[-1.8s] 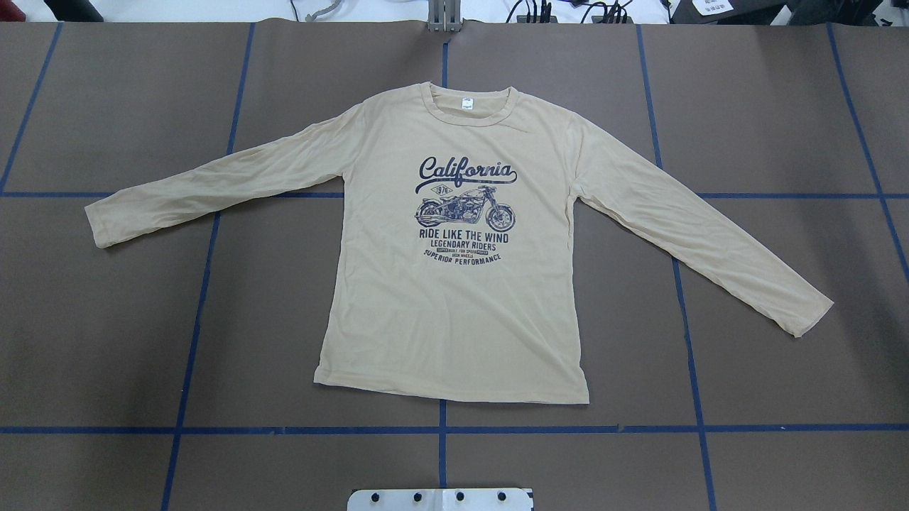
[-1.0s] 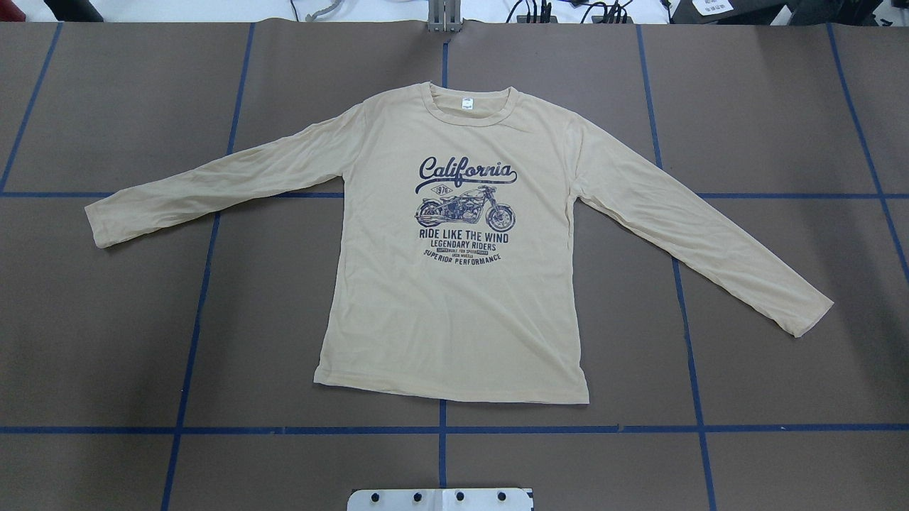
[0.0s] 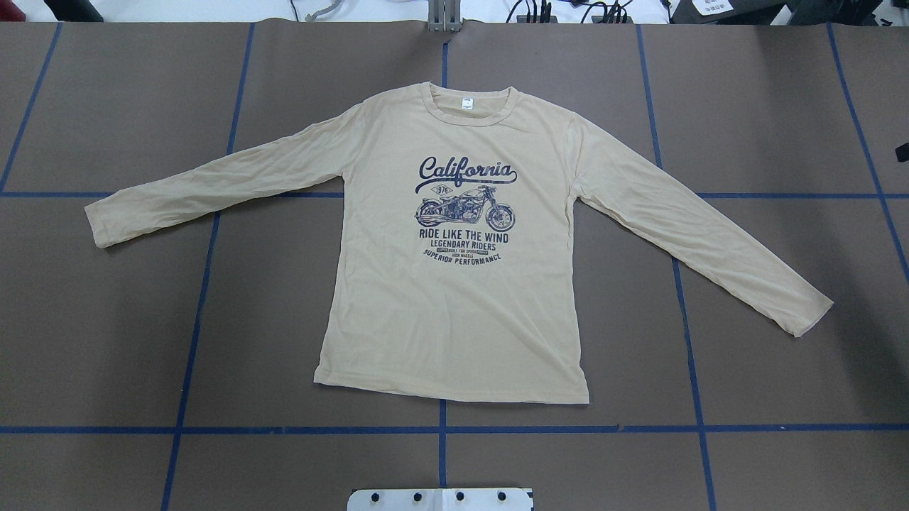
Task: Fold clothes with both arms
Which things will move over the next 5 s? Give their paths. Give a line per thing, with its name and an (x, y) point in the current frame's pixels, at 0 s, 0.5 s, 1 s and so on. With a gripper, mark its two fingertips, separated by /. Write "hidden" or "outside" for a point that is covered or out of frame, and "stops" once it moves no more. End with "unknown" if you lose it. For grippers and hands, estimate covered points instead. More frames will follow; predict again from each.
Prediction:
robot's right gripper: (904, 157)/outside (850, 194)/(899, 195) (798, 245)/(844, 250) (787, 276)/(836, 279) (796, 305)/(846, 306) (788, 311)/(837, 310) (785, 312)/(834, 311) (787, 313)/(819, 312) (788, 310)/(798, 310) (779, 299)/(780, 299) (710, 231)/(711, 231)

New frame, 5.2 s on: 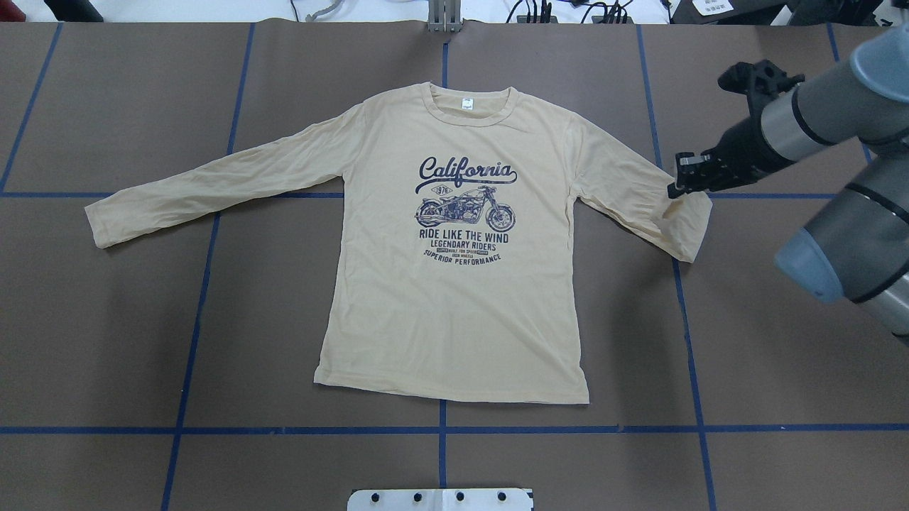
cream long-sleeve shirt: (446, 233) (439, 231) (431, 229) stops
robot's left gripper: outside outside outside outside outside outside outside outside outside/(17, 158) (39, 181)/(91, 184) (66, 208)/(117, 209)
robot's right gripper: (670, 195)/(672, 195) (583, 126)/(584, 126) (502, 79)/(503, 79) (453, 102)/(455, 102) (441, 117)/(442, 117) (415, 124)/(427, 124) (377, 99)/(427, 109) (384, 105)/(436, 117) (412, 90)/(466, 100) (508, 101)/(562, 105) (575, 109)/(632, 109)

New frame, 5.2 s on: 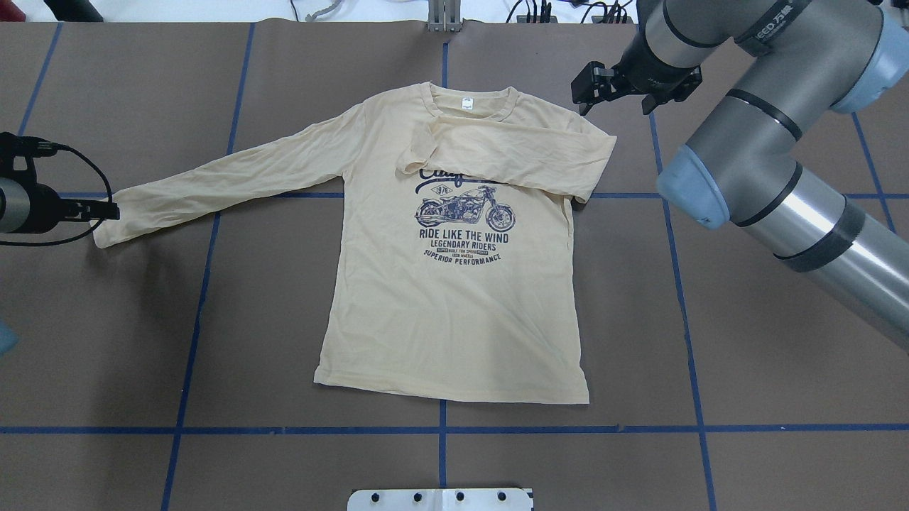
cream long-sleeve shirt: (429, 234) (429, 234) (429, 234) (429, 234) (429, 234) (430, 234) (430, 234) (433, 233) (445, 233) (455, 234) (458, 237)
robot's left gripper: (68, 213)/(117, 213) (71, 217)/(114, 218) (80, 218)/(118, 219) (85, 220)/(118, 222) (89, 222)/(113, 223) (102, 223)/(111, 223) (123, 225)/(124, 225) (158, 176)/(159, 175) (265, 87)/(267, 87) (373, 39)/(375, 38) (460, 67)/(462, 66)
robot's right gripper: (582, 111)/(640, 109) (584, 111)/(642, 110) (585, 111)/(642, 110) (584, 110)/(642, 108) (582, 109)/(640, 107) (583, 109)/(641, 108) (590, 106)/(648, 105) (631, 101)/(690, 103) (689, 106)/(749, 104) (726, 115)/(786, 107) (732, 117)/(792, 109)

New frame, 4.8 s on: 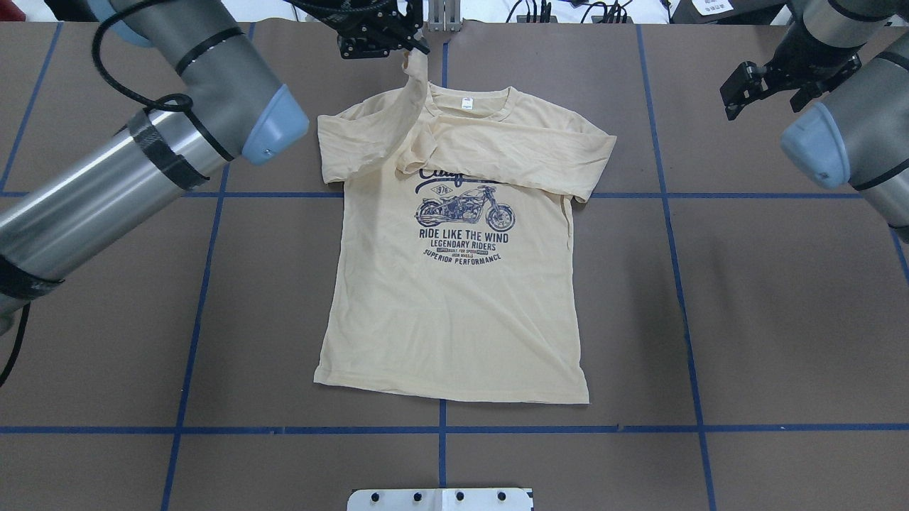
robot's left gripper: (430, 52)/(432, 51) (477, 88)/(479, 87) (490, 131)/(492, 130) (512, 172)/(514, 171) (526, 159)/(551, 145) (521, 152)/(567, 124) (488, 167)/(534, 140) (433, 182)/(485, 159) (358, 207)/(411, 189) (331, 218)/(384, 201) (324, 221)/(377, 205)
robot's right gripper: (731, 117)/(791, 109) (732, 118)/(792, 110) (731, 120)/(790, 113) (729, 121)/(788, 113) (728, 121)/(787, 113) (725, 119)/(785, 111) (716, 121)/(776, 118) (667, 170)/(726, 174) (598, 242)/(650, 254) (543, 324)/(596, 335) (549, 365)/(602, 373)

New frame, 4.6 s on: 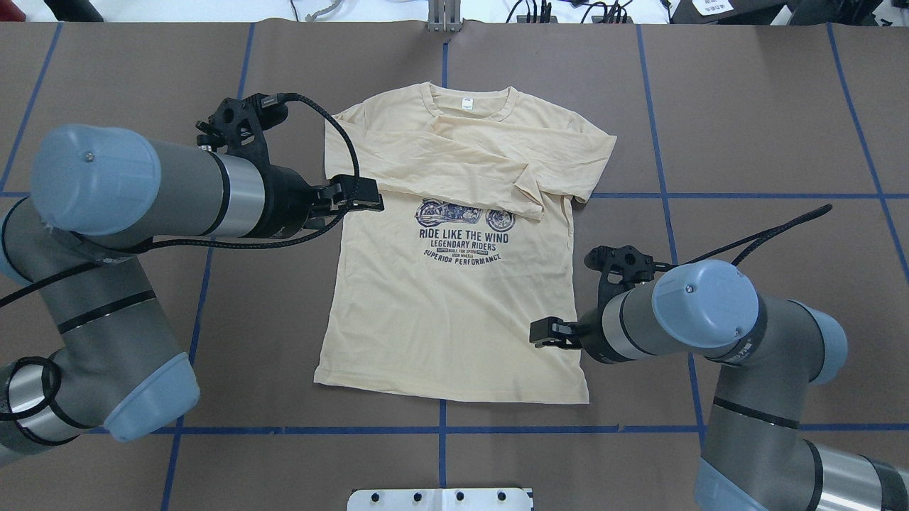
robot's left gripper: (328, 219)/(381, 202) (324, 222)/(377, 205) (322, 220)/(376, 203) (321, 218)/(375, 202) (322, 219)/(375, 202) (321, 219)/(375, 203) (315, 226)/(368, 209) (309, 289)/(362, 276) (305, 350)/(360, 342) (301, 359)/(352, 352) (299, 366)/(345, 361)
robot's right gripper: (540, 340)/(593, 349) (550, 371)/(603, 378) (549, 388)/(601, 394) (553, 394)/(598, 399) (558, 395)/(592, 399) (569, 403)/(583, 405) (575, 404)/(576, 404) (575, 390)/(575, 390) (577, 380)/(577, 380) (572, 375)/(573, 375) (571, 373)/(572, 373)

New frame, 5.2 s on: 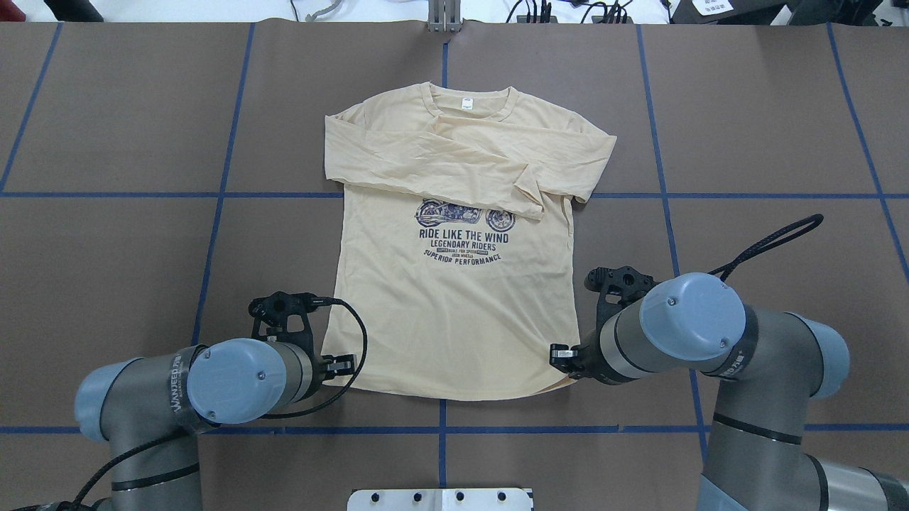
cream long-sleeve shirt: (457, 237) (457, 237) (457, 237) (457, 236) (457, 236) (457, 236) (458, 234) (459, 236) (456, 275) (453, 304) (452, 278)
robot's left gripper: (302, 369)/(344, 364) (305, 370)/(344, 366) (307, 372)/(346, 368) (308, 375)/(345, 371) (315, 376)/(337, 374) (326, 376)/(332, 375) (338, 372)/(339, 372) (333, 372)/(334, 372) (323, 434)/(324, 434) (318, 484)/(319, 483) (328, 414)/(329, 414)
robot's right gripper: (571, 372)/(572, 372) (572, 371)/(572, 371) (573, 370)/(573, 370) (574, 368)/(575, 369) (574, 367)/(575, 368) (575, 367)/(576, 368) (577, 363)/(577, 363) (584, 367)/(585, 367) (616, 413)/(616, 413) (618, 451)/(619, 452) (603, 374)/(604, 374)

